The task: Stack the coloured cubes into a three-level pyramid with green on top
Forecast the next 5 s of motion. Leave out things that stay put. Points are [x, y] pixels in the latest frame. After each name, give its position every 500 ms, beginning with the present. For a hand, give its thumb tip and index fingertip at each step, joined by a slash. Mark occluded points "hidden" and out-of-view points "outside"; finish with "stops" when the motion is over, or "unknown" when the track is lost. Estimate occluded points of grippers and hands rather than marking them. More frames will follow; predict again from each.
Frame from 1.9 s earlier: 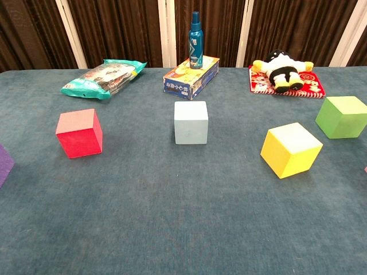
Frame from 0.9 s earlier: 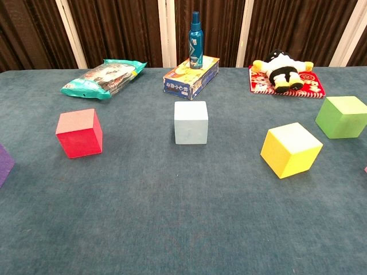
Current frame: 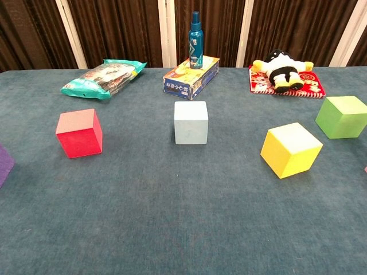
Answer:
red cube: [81, 133] [81, 133] [81, 133] [82, 131] [91, 120] [133, 116] [149, 121] [154, 122] stops
left robot hand: outside [62, 120]/[72, 88] [73, 136]/[81, 107] [77, 136]/[82, 110] [87, 127]/[91, 101] [130, 122]/[133, 98] [147, 126]/[150, 103] [153, 128]/[156, 105] [155, 128]/[157, 104] [156, 128]/[158, 104] [156, 133]/[159, 104]

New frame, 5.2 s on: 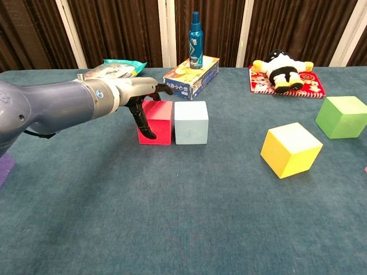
left robot hand: [155, 137]/[159, 104] [141, 133]/[153, 93] [126, 125]/[144, 81] [122, 122]/[141, 78] [133, 124]/[151, 81] [141, 126]/[158, 82] [142, 126]/[159, 82] [134, 119]/[151, 74] [100, 103]/[119, 51] [12, 82]/[28, 13] outside

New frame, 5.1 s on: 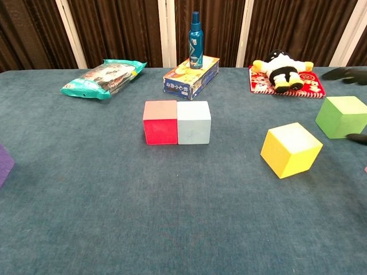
yellow cube: [291, 150] [291, 150] [291, 151] [289, 146] [280, 131] [265, 118] [251, 115] [241, 116] [235, 119] [233, 120] [231, 121]
right robot hand: [348, 136]/[323, 77] [312, 154]/[283, 106] [306, 160]/[285, 122] [299, 153]/[285, 122] [288, 135]/[279, 108] [268, 121]/[264, 97] [253, 118]/[251, 96] [242, 119]/[242, 97] [235, 121]/[236, 100] [232, 123]/[233, 101] [230, 124]/[232, 103]

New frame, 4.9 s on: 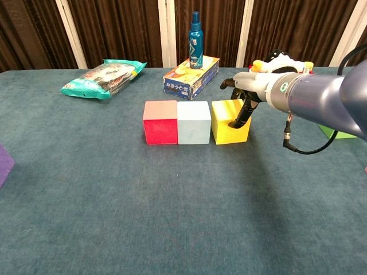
right robot hand: [230, 124]/[232, 103] [229, 125]/[232, 103] [227, 124]/[228, 100] [226, 125]/[227, 101] [224, 126]/[225, 102] [222, 127]/[224, 102] [221, 127]/[224, 102] [230, 126]/[228, 93] [258, 125]/[251, 84] [303, 124]/[292, 77] [343, 111]/[335, 56]

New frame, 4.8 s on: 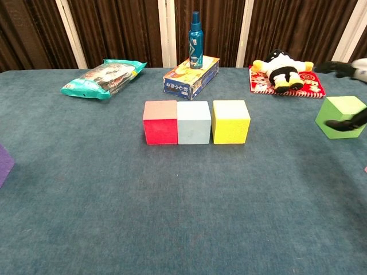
red cube: [161, 122] [161, 122] [161, 122] [161, 122] [161, 122] [164, 122] [169, 122] stops
light blue cube: [194, 123] [194, 123] [194, 123] [194, 123] [194, 123] [197, 123] [201, 123] stops
left robot hand: outside [30, 103]/[47, 44] [94, 108]/[112, 58] [123, 116]/[142, 70] [141, 121]/[160, 77] [148, 123]/[168, 79] [153, 123]/[172, 79] [149, 122]/[168, 78] [142, 121]/[156, 81] [144, 126]/[153, 91] [154, 133]/[162, 100]
right robot hand: [327, 123]/[316, 70] [362, 98]/[358, 40] outside outside outside outside outside outside outside outside outside

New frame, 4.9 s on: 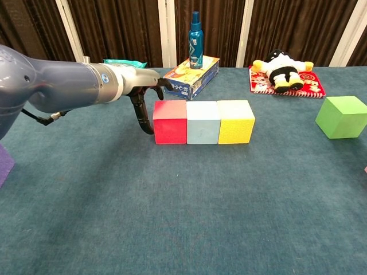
left robot hand: [154, 133]/[162, 99] [157, 135]/[165, 101] [160, 137]/[168, 103] [160, 138]/[168, 104] [160, 139]/[167, 104] [159, 138]/[166, 104] [160, 139]/[167, 104] [159, 139]/[167, 104] [159, 140]/[167, 105] [158, 139]/[167, 102] [152, 127]/[161, 85]

